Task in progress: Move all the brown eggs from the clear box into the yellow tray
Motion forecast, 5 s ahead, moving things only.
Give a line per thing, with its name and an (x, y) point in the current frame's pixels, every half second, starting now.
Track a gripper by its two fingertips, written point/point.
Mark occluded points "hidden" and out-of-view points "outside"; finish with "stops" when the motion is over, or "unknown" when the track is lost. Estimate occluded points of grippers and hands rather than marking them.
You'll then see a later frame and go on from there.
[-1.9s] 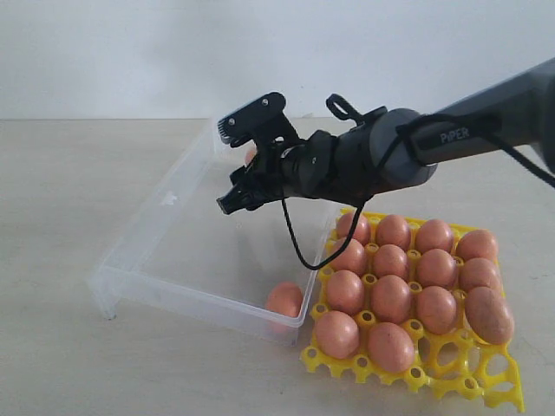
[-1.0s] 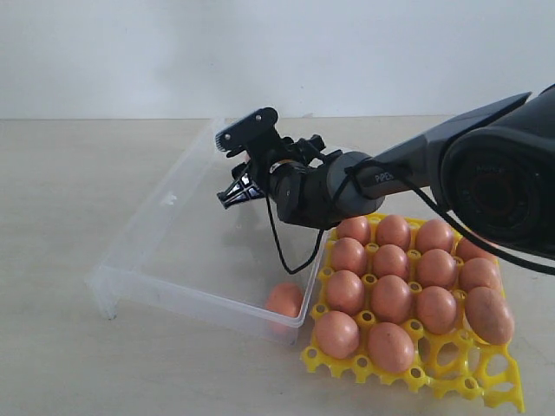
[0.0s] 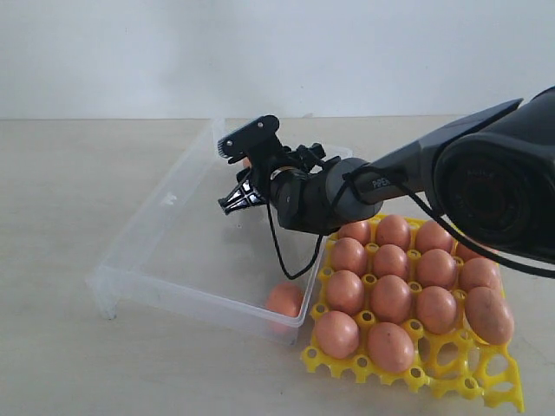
brown egg: (255, 164) (270, 159) (328, 161) (497, 224) hidden (476, 295) (470, 335) (445, 345) (437, 317) (438, 294) (438, 293)
robot's right gripper: (247, 174)/(269, 161) (244, 165)/(269, 152) (305, 172)/(340, 156) (462, 252)/(505, 235) (550, 4)/outside (434, 267)/(472, 254) (452, 358)/(487, 344) (426, 369)/(461, 355) (420, 338)/(455, 324) (420, 315)/(456, 301) (420, 313)/(456, 296)

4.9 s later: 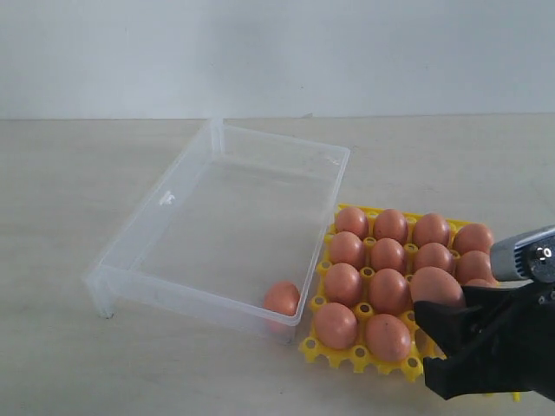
brown egg: (438, 292) (436, 294) (449, 313) (434, 325) (431, 319) (438, 332) stops
robot's right gripper: (420, 312)/(456, 298) (420, 317)/(455, 296) (435, 334)/(469, 312) (421, 349)/(452, 324) (418, 340)/(449, 315) (412, 346)/(455, 312) (477, 194)/(503, 188) (433, 367)/(434, 367) (433, 370)/(433, 370) (438, 373)/(438, 373) (407, 328)/(408, 327)

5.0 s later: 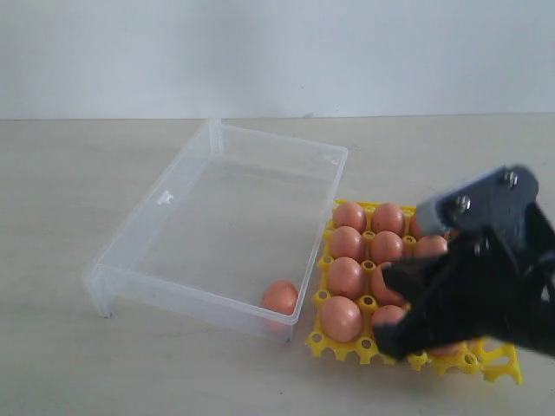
brown egg: (279, 304) (279, 304) (279, 304) (279, 306) (280, 316) (282, 323) (283, 327) (266, 293) hidden hidden hidden
clear plastic box: (227, 231) (227, 231) (227, 231) (227, 233) (225, 244) (224, 250) stops
robot's right gripper: (393, 286)/(393, 285) (237, 239)/(237, 238) (247, 259)/(280, 234) (253, 292)/(290, 272) (250, 321)/(290, 304) (252, 330)/(293, 313) (259, 329)/(290, 315) (254, 313)/(284, 298) (150, 146)/(186, 131) (398, 145)/(430, 128) outside

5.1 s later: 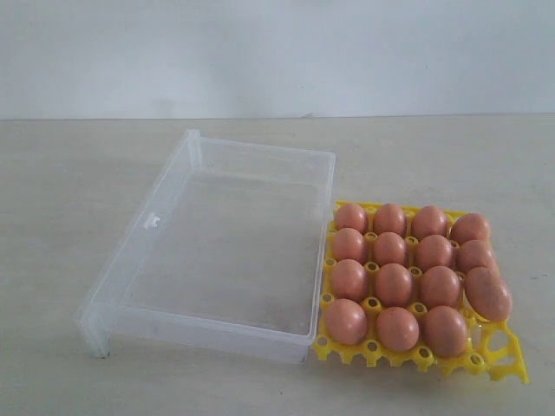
brown egg: hidden hidden (516, 320) (522, 241) (533, 110) (539, 31) hidden hidden (492, 321) (494, 325) (496, 339)
robot's right gripper: outside (430, 197)/(438, 167) (493, 313)/(509, 288) (503, 334)/(518, 299) (463, 264)/(482, 230) outside (445, 106)/(479, 99) (476, 293)/(511, 284) (472, 324)/(505, 313) (473, 321)/(513, 310) outside

